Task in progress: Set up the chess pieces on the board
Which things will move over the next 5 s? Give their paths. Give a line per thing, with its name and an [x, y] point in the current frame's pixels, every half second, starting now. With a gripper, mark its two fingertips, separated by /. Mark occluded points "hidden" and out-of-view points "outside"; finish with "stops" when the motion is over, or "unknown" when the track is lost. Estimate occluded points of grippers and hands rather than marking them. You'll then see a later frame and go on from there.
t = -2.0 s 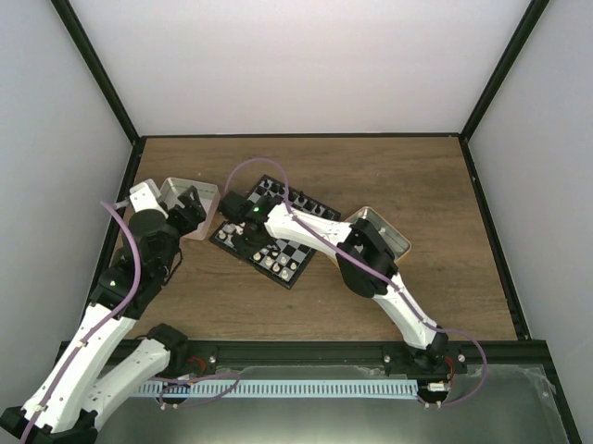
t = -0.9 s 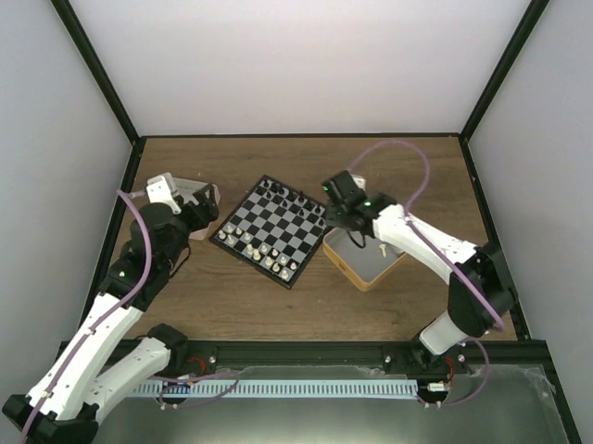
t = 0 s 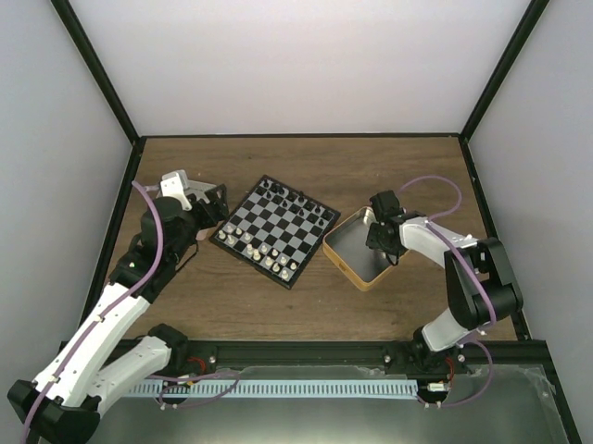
white chess pawn: hidden hidden hidden [349, 238] [346, 234] [344, 233] [343, 232] [343, 232] [339, 233] [317, 227] hidden
robot's left gripper: [195, 194]/[224, 186] [196, 195]/[225, 186] [228, 203]/[253, 199] [307, 230]/[327, 238] [334, 235]/[348, 242] [341, 234]/[346, 237] [339, 237]/[345, 241] [340, 237]/[344, 239] [340, 240]/[342, 241] [273, 225]/[275, 225] [237, 242]/[239, 242]
robot's right gripper: [377, 242]/[387, 245] [380, 244]/[386, 245] [370, 222]/[374, 225] [350, 228]/[351, 233] [345, 227]/[344, 233] [344, 226]/[343, 232] [343, 225]/[342, 231] [343, 226]/[342, 232] [346, 219]/[344, 239] [347, 205]/[355, 222] [349, 210]/[359, 227]

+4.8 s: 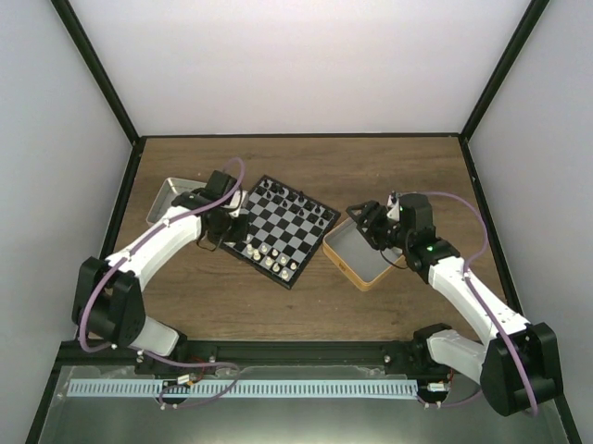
white chess pawn: hidden hidden hidden hidden hidden hidden hidden hidden [347, 203] [319, 208] [286, 215]
robot's left gripper: [244, 234]/[245, 234] [235, 250]/[237, 250] [238, 246]/[240, 246] [236, 245]/[242, 245] [232, 221]/[243, 221] [241, 203]/[254, 203] [243, 204]/[256, 204] [243, 203]/[255, 204] [242, 204]/[260, 204] [263, 205]/[278, 204] [280, 218]/[286, 213]
robot's right gripper: [348, 209]/[358, 225] [349, 211]/[360, 227] [350, 219]/[361, 235] [350, 219]/[361, 235] [356, 218]/[370, 231] [377, 224]/[389, 233] [377, 228]/[386, 235] [378, 232]/[381, 233] [363, 216]/[365, 217] [309, 217]/[310, 216] [287, 220]/[287, 219]

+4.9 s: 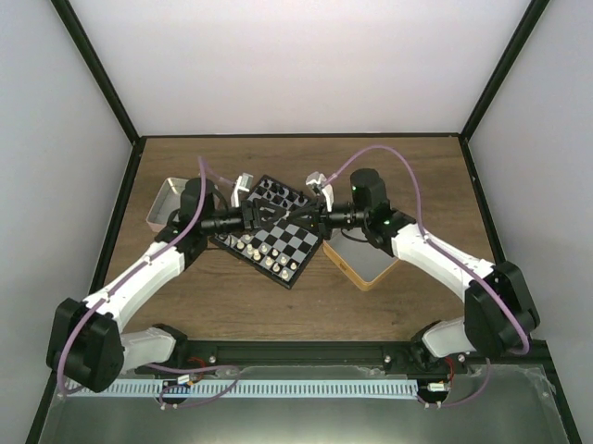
robot's left gripper: [278, 216]/[285, 212] [283, 214]/[286, 211] [283, 212]/[284, 210] [281, 208]/[282, 206] [279, 203]/[280, 201] [279, 206]/[279, 204] [279, 205]/[279, 203] [255, 217]/[266, 205] [195, 197]/[220, 188] [167, 200]/[194, 189] [167, 202]/[194, 191]
robot's right gripper: [287, 220]/[288, 218] [283, 220]/[284, 219] [282, 219]/[285, 215] [288, 218]/[293, 221] [280, 212]/[281, 215] [282, 208]/[282, 212] [280, 210]/[280, 211] [282, 211]/[283, 212] [277, 210]/[280, 210] [253, 235]/[255, 234] [258, 242]/[260, 241]

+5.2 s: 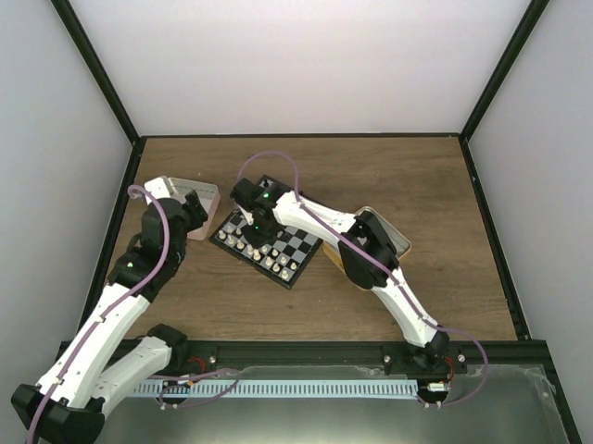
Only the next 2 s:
robot's left gripper: [167, 203]/[195, 192] [168, 203]/[196, 192] [175, 200]/[208, 191] [171, 200]/[207, 196] [126, 203]/[165, 199]
robot's right gripper: [257, 243]/[259, 241] [252, 241]/[258, 237] [252, 226]/[268, 220] [320, 212]/[349, 212] [395, 201]/[435, 208]

